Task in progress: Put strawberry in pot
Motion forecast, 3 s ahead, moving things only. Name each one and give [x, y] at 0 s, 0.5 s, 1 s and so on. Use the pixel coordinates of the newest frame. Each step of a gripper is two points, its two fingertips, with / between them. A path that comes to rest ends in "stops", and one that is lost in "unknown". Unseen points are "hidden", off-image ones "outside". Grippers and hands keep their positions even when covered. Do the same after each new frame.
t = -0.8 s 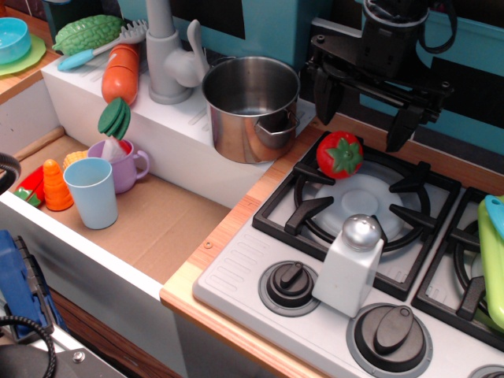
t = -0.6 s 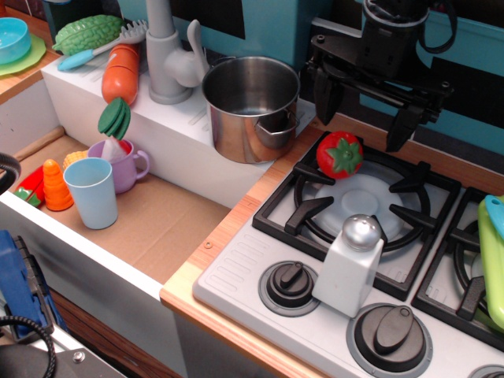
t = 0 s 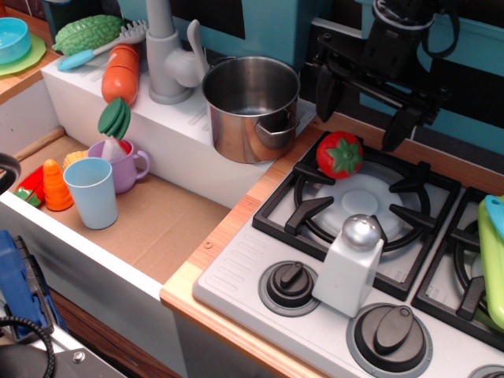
red toy strawberry: [339, 155] [339, 155] [339, 155] [345, 150] [349, 137] [339, 118] [300, 90]
black robot gripper: [324, 121]/[387, 150] [312, 127]/[372, 155] [308, 141]/[366, 168] [314, 149]/[368, 172] [318, 140]/[374, 163] [308, 121]/[364, 146] [271, 91]/[321, 119]

